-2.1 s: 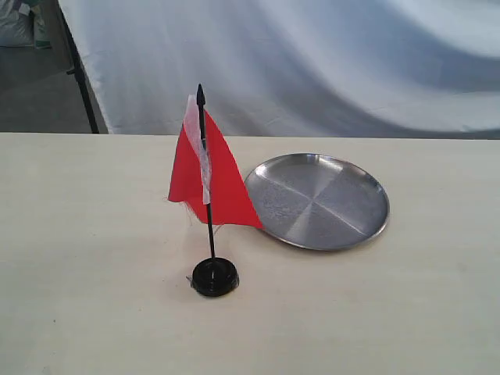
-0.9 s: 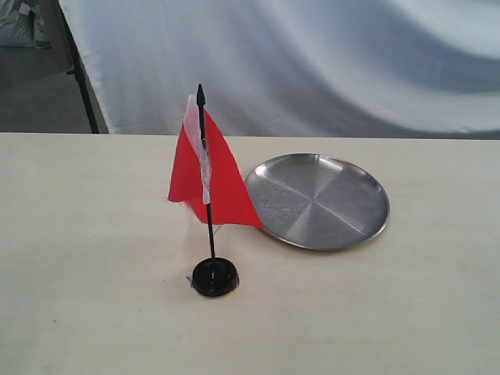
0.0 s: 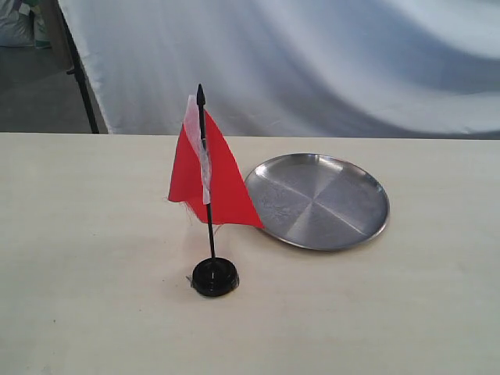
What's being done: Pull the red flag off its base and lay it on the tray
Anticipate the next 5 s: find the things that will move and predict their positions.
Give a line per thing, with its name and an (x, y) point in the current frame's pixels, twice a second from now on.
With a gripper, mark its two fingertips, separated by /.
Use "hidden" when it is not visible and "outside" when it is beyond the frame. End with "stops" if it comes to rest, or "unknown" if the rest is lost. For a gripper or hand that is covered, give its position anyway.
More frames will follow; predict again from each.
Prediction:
robot's right gripper: outside outside outside (435, 165)/(435, 165) (346, 189)/(346, 189) (308, 175)/(308, 175) (301, 192)/(307, 188) (224, 264)/(274, 215) (224, 255)/(254, 230) (213, 251)/(248, 226) (198, 242)/(233, 222)

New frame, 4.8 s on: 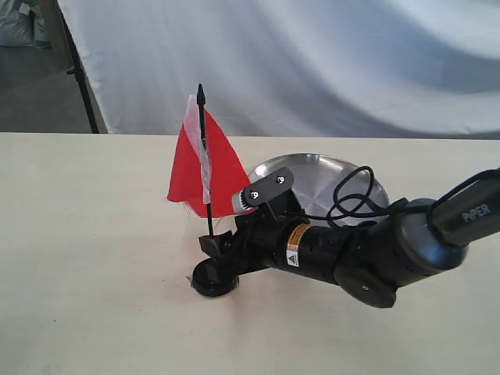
red flag on black pole: (210, 176) (216, 172) (221, 168) (240, 149) (294, 130) (360, 146) (359, 165) (333, 184) (328, 188) stops
robot's right gripper: (203, 243)/(237, 221) (202, 233)/(210, 228) (202, 228)/(203, 227) (201, 192)/(203, 191) (248, 158)/(249, 159) (308, 178)/(309, 179) (302, 203)/(303, 203) (294, 206)/(303, 211) (284, 197)/(309, 210) (262, 190)/(288, 209) (259, 175)/(278, 186)

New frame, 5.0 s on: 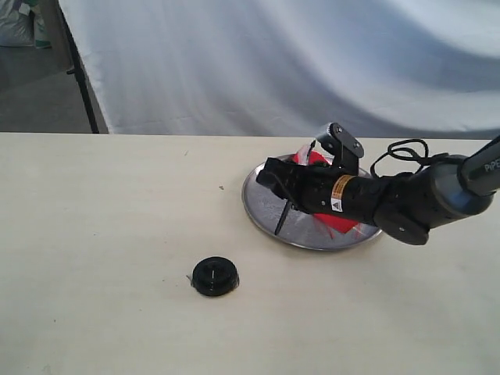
robot's right gripper: (259, 175)/(278, 186) (224, 143)/(224, 143) (212, 107)/(212, 107) (239, 59)/(239, 59) (336, 40)/(336, 40) (453, 33)/(453, 33) outside outside outside (497, 280)/(497, 280) (494, 285)/(495, 285)

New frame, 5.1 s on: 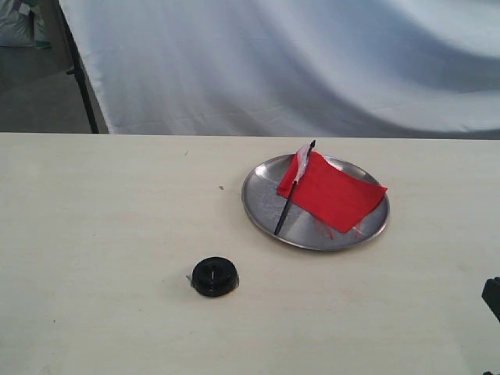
robot's right gripper: (494, 286)/(494, 286) (494, 286)/(494, 286) (495, 285)/(495, 285) outside (494, 321)/(494, 321) outside outside stops

